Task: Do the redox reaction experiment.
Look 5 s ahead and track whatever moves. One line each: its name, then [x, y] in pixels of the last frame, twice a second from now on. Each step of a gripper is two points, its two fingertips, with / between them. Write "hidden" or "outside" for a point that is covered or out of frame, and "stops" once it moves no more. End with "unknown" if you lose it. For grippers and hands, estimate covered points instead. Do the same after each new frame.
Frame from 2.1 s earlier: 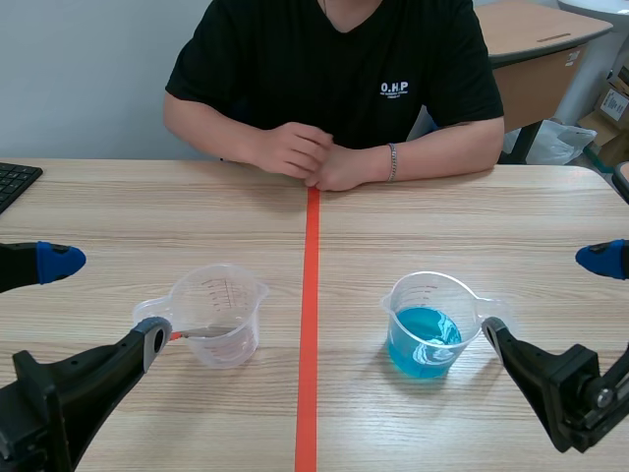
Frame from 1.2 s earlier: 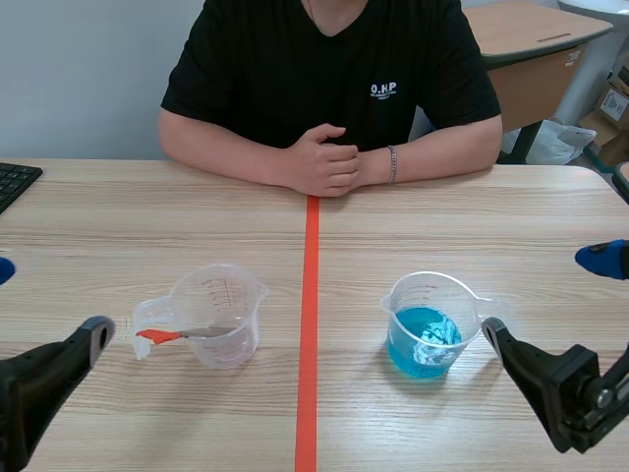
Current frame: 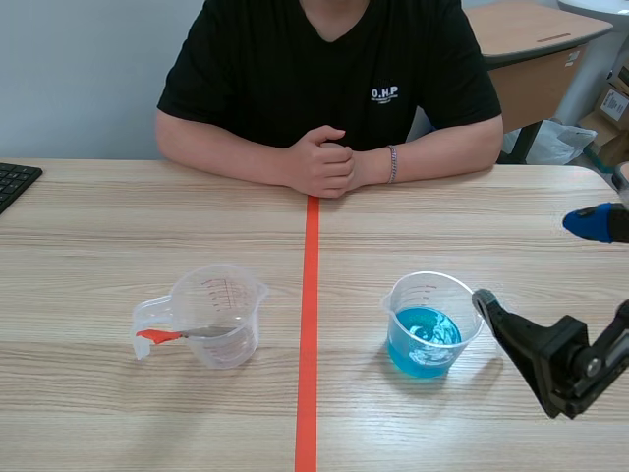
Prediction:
metal plate with red tab: [200, 333] [200, 333] [200, 333] [200, 333] [200, 333] [202, 330] hidden hidden hidden [213, 220] [270, 194]
robot's right gripper: [478, 302]/[559, 230] [354, 321]/[422, 230] [231, 378]/[291, 249] [159, 409]/[216, 275] [143, 377]/[199, 255] [156, 334]/[200, 251] [175, 297]/[188, 273] [186, 278]/[188, 275] [185, 216]/[187, 213] [176, 116]/[178, 113] [263, 105]/[266, 101]

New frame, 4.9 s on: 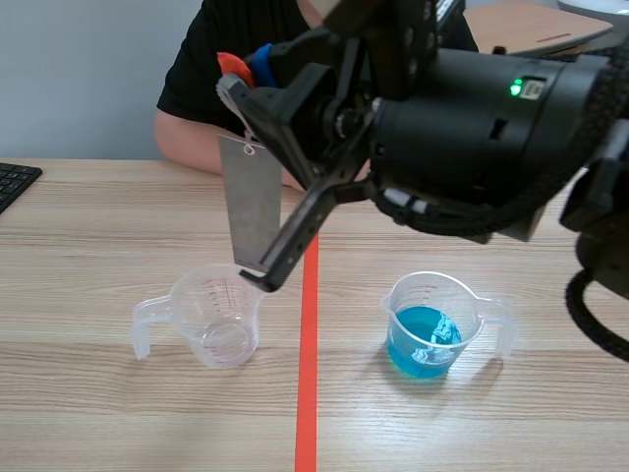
metal plate with red tab: [251, 192] [349, 204] [438, 221] [477, 225] [482, 215] [479, 216] [478, 220] stops
robot's left gripper: outside outside outside outside outside outside outside [94, 327]/[94, 327] [238, 255]/[238, 255] [338, 238]/[338, 238] [382, 260]/[382, 260]
robot's right gripper: [240, 97]/[242, 93] [362, 105]/[365, 101] [462, 132]/[464, 128] [502, 137]/[504, 134] [512, 130]/[514, 127] [508, 132]/[510, 128] stops

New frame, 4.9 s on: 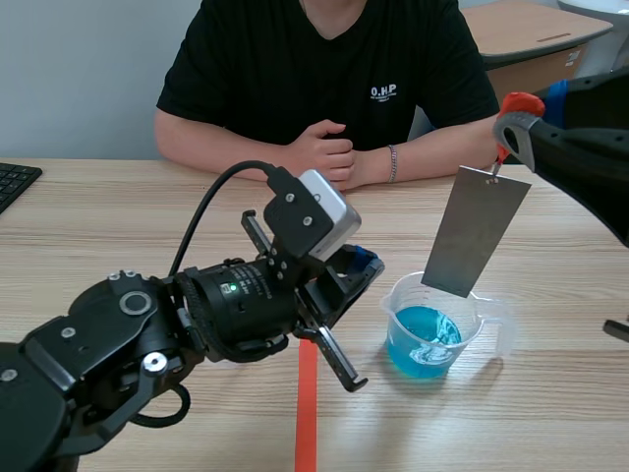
metal plate with red tab: [476, 221] [476, 221] [476, 221] [476, 221] [476, 221] [474, 220] [472, 218] [474, 222] [480, 229] [477, 236] [458, 263]
robot's left gripper: [372, 260]/[372, 260] [393, 248]/[393, 248] [392, 250]/[392, 250] [392, 250]/[392, 250] [392, 250]/[392, 250] [389, 252]/[389, 252] [319, 257]/[319, 257] [166, 307]/[166, 307] [27, 424]/[27, 424] outside outside
robot's right gripper: [507, 132]/[509, 129] [507, 132]/[509, 129] [507, 132]/[509, 129] [507, 132]/[509, 129] [507, 132]/[509, 129] [507, 132]/[509, 129] [506, 131]/[508, 128] [498, 138]/[500, 134] [522, 140]/[524, 137] [511, 154]/[512, 151] [484, 196]/[485, 193]

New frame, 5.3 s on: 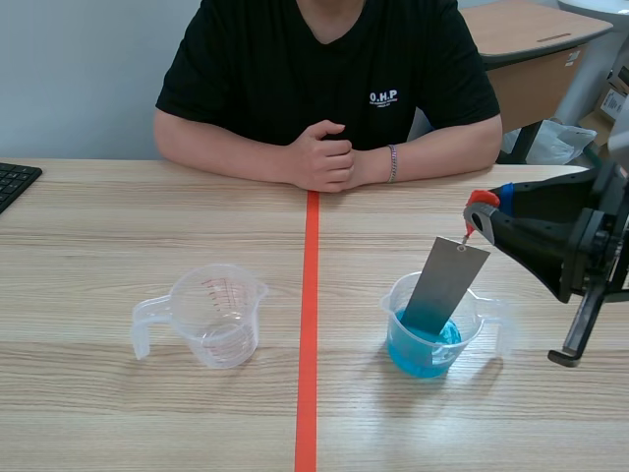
metal plate with red tab: [447, 279] [447, 301] [447, 301] [447, 301] [446, 301] [448, 294] [455, 264] [466, 228] [473, 212] [479, 198] [479, 197]
robot's left gripper: outside outside outside outside outside outside outside outside outside outside [52, 386]/[52, 386]
robot's right gripper: [474, 216]/[475, 214] [465, 248]/[466, 246] [465, 248]/[466, 246] [465, 248]/[466, 246] [464, 249]/[465, 247] [469, 234]/[470, 232] [483, 207]/[484, 205] [510, 140]/[512, 137] [526, 94]/[527, 92] [522, 89]/[524, 86] [522, 89]/[524, 86]

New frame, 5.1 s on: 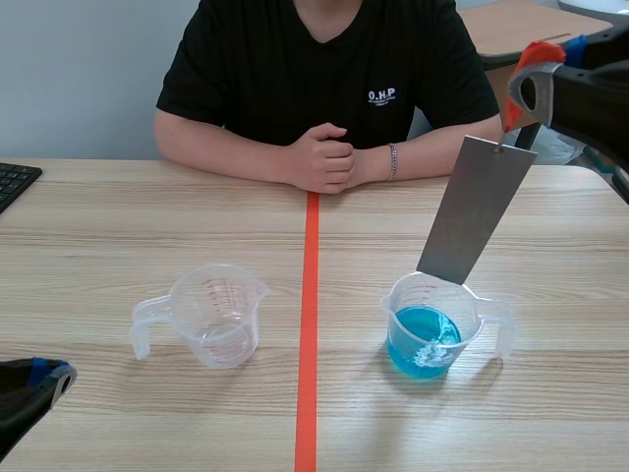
robot's left gripper: [64, 364]/[64, 364] [185, 297]/[185, 297] [306, 273]/[306, 273] [338, 270]/[338, 270] [376, 260]/[376, 260] [385, 239]/[385, 239] [385, 239]/[385, 239] [385, 239]/[385, 239] [347, 262]/[347, 262] [205, 279]/[205, 279] [33, 400]/[33, 400]

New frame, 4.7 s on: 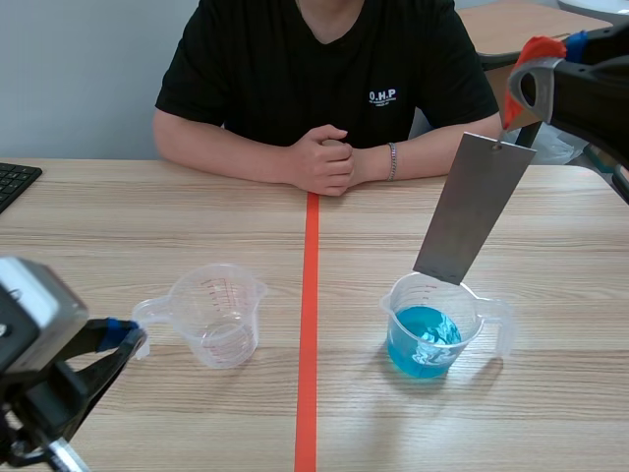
metal plate with red tab: [476, 196] [478, 197] [482, 206] [474, 233] [465, 263] [451, 293] [445, 298] [445, 298] [445, 298] [446, 291] [452, 253]
robot's left gripper: [129, 331]/[129, 331] [2, 458]/[2, 458] outside outside stops
robot's right gripper: [522, 85]/[524, 82] [522, 89]/[524, 86] [521, 109]/[523, 106] [500, 152]/[501, 150] [491, 189]/[493, 186] [468, 237]/[469, 235] [464, 240]/[466, 238] [464, 240]/[466, 238] [464, 240]/[466, 238] [464, 240]/[465, 238] [472, 187]/[473, 185]

